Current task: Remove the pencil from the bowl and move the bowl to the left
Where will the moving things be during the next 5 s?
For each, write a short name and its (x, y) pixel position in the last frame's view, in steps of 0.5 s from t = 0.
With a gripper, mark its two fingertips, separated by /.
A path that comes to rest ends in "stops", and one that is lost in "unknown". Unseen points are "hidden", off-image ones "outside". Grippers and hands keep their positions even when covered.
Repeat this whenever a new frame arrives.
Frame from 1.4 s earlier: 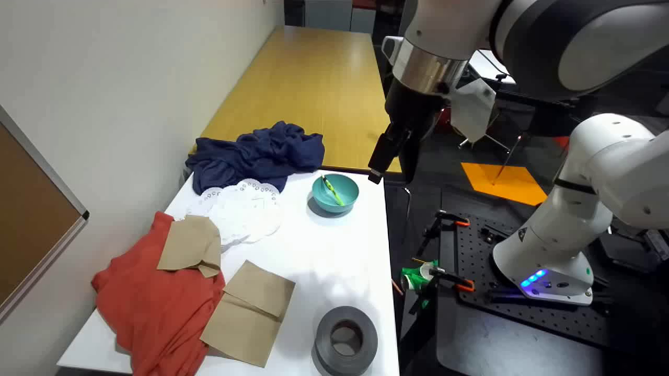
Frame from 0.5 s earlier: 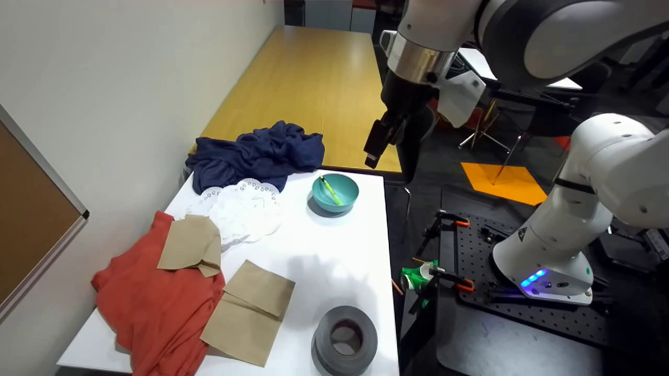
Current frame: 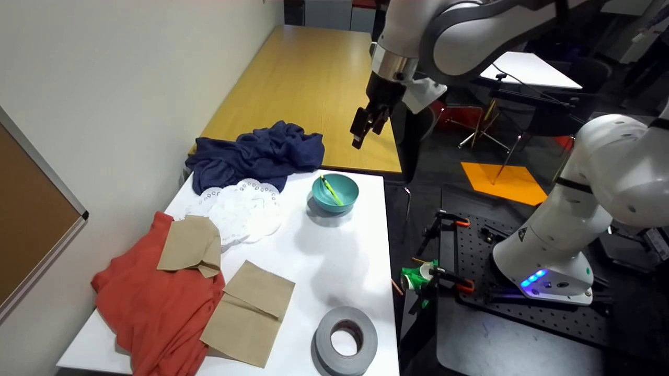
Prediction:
yellow-green pencil: (331, 190) (331, 190) (331, 190) (331, 190) (331, 190) (331, 190) (331, 190) (331, 190) (329, 188) (318, 181) (306, 174)
gripper: (374, 133)/(356, 146) (366, 157)/(348, 169) (364, 164)/(347, 176) (357, 159)/(338, 171) (352, 171)/(334, 182) (347, 181)/(329, 191) (342, 184)/(328, 192) (335, 188)/(330, 190) (330, 185)/(327, 186) (320, 166)/(317, 168) (307, 169)/(304, 171)

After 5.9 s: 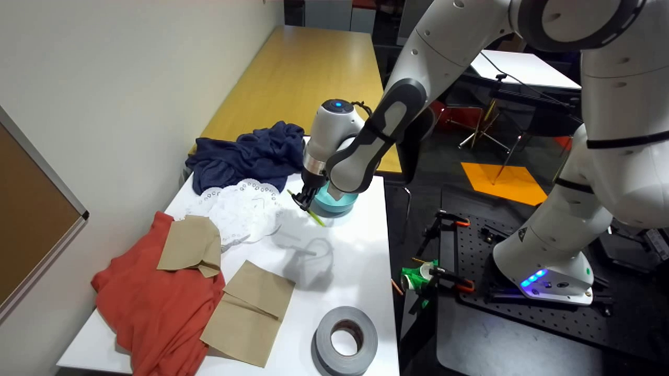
teal bowl: (334, 193) (334, 193) (334, 193) (334, 193) (334, 193) (334, 193) (336, 192) (335, 190) (331, 189) (324, 198) (317, 219)
gripper: (306, 205)/(304, 208) (307, 204)/(303, 210) (310, 189)/(297, 204) (322, 177)/(305, 191) (329, 185)/(311, 199) (331, 193)/(315, 205) (324, 199)/(318, 203) (318, 197)/(317, 197) (313, 192)/(312, 193) (307, 208)/(306, 209) (300, 240)/(299, 241)

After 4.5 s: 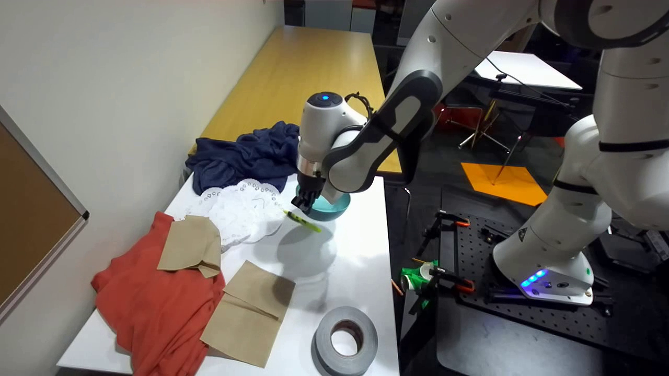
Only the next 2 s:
teal bowl: (323, 200) (317, 220) (310, 241) (311, 253) (313, 253)
gripper: (307, 210)/(306, 211) (300, 241)/(299, 243) (301, 258)/(301, 259) (302, 264)/(300, 270) (295, 244)/(286, 265)

